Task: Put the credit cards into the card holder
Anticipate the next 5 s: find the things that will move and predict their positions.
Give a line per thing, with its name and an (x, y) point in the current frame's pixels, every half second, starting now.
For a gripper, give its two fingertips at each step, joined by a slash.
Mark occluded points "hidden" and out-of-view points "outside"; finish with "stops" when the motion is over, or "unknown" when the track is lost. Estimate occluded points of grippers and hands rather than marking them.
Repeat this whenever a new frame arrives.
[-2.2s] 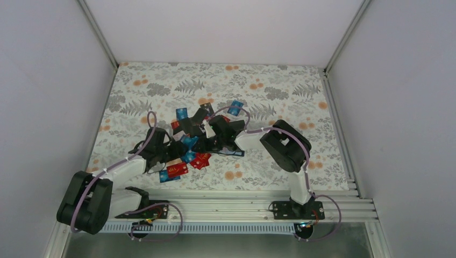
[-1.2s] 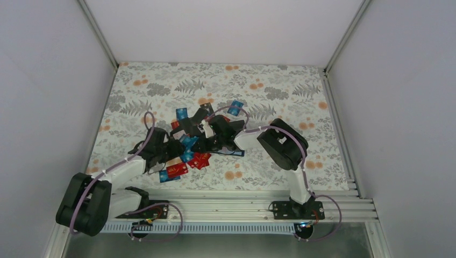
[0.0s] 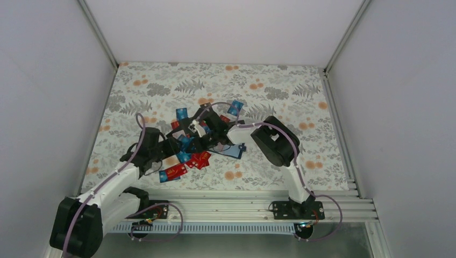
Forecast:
red credit card: (202, 161) (202, 161) (204, 164) (208, 174) (211, 183) (212, 184) (212, 184) (212, 184) (212, 184) (212, 182) (220, 170)
blue credit card: (187, 145) (187, 145) (189, 149) (192, 156) (195, 162) stops
black credit card: hidden (205, 141) (206, 143) (213, 152) (221, 161) stops
robot's left gripper: (171, 147)/(181, 143) (166, 149)/(176, 144) (174, 150)/(179, 148) (178, 146)/(182, 144) (181, 155)/(185, 154) (188, 153)/(193, 152) (197, 162)/(202, 162) stops
robot's right gripper: (187, 151)/(189, 150) (188, 133)/(194, 130) (186, 136)/(191, 132) (190, 149)/(194, 145) (197, 156)/(201, 152) (204, 155)/(213, 155) (207, 187)/(219, 191) (205, 187)/(216, 194) (203, 186)/(213, 194) (203, 188)/(207, 192) (205, 181)/(206, 182)

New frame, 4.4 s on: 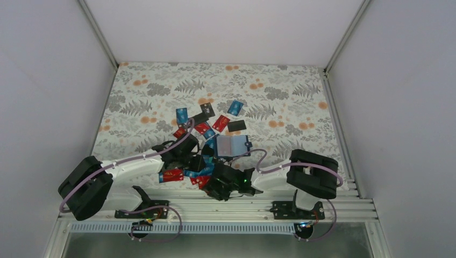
red credit card: (212, 184) (219, 172) (226, 160) (240, 132) (243, 126) (241, 140) (239, 142) (238, 143) (234, 145) (231, 145) (228, 145)
robot's left gripper: (201, 164)/(205, 165) (200, 164)/(205, 165) (195, 152)/(205, 153) (194, 125)/(211, 127) (212, 122)/(218, 123) (219, 138)/(220, 138) (216, 143)/(217, 143) stops
robot's right gripper: (202, 188)/(208, 193) (205, 183)/(205, 183) (218, 169)/(219, 170) (239, 130)/(240, 131) (242, 138)/(242, 138) (240, 152)/(240, 152) (239, 153)/(239, 153) (237, 153)/(238, 153) (234, 156)/(235, 156) (232, 155)/(232, 155) (229, 155)/(229, 155)

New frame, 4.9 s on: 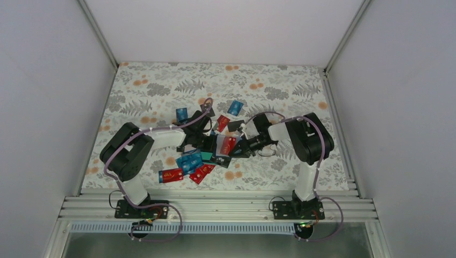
robot's left gripper: (216, 146)/(217, 146) (216, 146)/(217, 146) (217, 145)/(217, 145) (215, 143)/(215, 143) (214, 142)/(214, 142) (214, 142)/(214, 142) (214, 142)/(214, 142) (213, 141)/(214, 141) (210, 137)/(210, 137) (189, 147)/(189, 147) (178, 160)/(179, 160)
robot's right gripper: (229, 155)/(230, 156) (223, 154)/(229, 157) (226, 149)/(236, 151) (229, 139)/(236, 140) (228, 131)/(236, 133) (221, 132)/(228, 133) (222, 135)/(229, 135) (220, 140)/(227, 141) (222, 134)/(229, 134) (205, 155)/(212, 154) (195, 164)/(202, 162)

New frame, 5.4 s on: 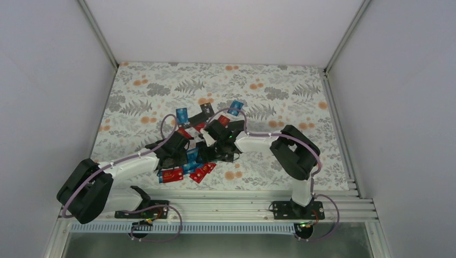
blue credit card: (190, 158) (190, 158) (190, 158) (191, 158) (192, 157) (193, 156) (194, 156) (196, 155) (197, 154) (200, 148) (213, 112)
robot's left gripper: (180, 159)/(180, 159) (182, 158)/(182, 158) (183, 158)/(183, 158) (177, 162)/(178, 162) (178, 163)/(179, 163) (180, 161)/(181, 161) (180, 160)/(181, 160) (181, 160)/(181, 160) (179, 163)/(181, 163) (179, 144)/(189, 141) (193, 122)/(204, 119)
robot's right gripper: (197, 161)/(204, 159) (193, 163)/(200, 162) (192, 165)/(199, 165) (196, 165)/(204, 164) (196, 165)/(203, 164) (193, 165)/(202, 165) (194, 164)/(200, 165) (197, 165)/(199, 165) (197, 164)/(198, 164) (205, 149)/(205, 149) (221, 113)/(222, 113)

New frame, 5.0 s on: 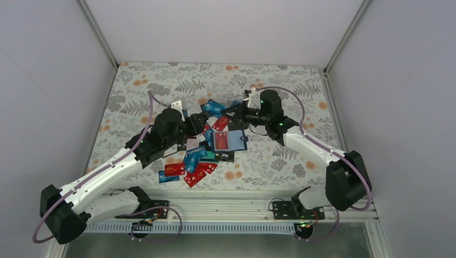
blue credit card: (214, 108) (219, 97) (221, 93) (222, 91) (222, 92) (222, 93) (219, 128) (222, 137) (224, 139) stops
robot's left gripper: (195, 119)/(206, 116) (206, 102)/(214, 99) (214, 97)/(217, 96) (217, 95)/(219, 94) (220, 94)/(221, 94) (220, 96)/(220, 96) (216, 131)/(217, 131) (221, 139)/(221, 138) stops
robot's right gripper: (222, 111)/(222, 112) (228, 100)/(228, 100) (229, 98)/(229, 99) (230, 97)/(230, 97) (230, 97)/(230, 98) (230, 101)/(233, 108) (242, 124)/(249, 127) (242, 133)/(248, 136) (241, 135)/(247, 138) (241, 137)/(246, 140) (241, 139)/(246, 142)

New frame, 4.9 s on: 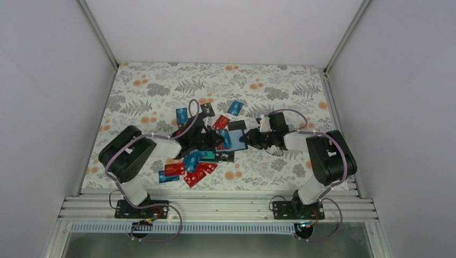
blue credit card: (225, 139) (226, 140) (226, 141) (227, 141) (228, 140) (230, 140) (232, 140) (233, 140) (233, 140) (236, 140) (238, 140)
robot's left gripper: (224, 140)/(224, 139) (224, 141)/(224, 141) (225, 143)/(225, 142) (225, 142)/(226, 142) (227, 142)/(227, 142) (228, 142)/(228, 142) (229, 141)/(230, 141) (229, 141)/(230, 141) (230, 140)/(230, 140) (232, 140)/(232, 140) (233, 142)/(235, 141)

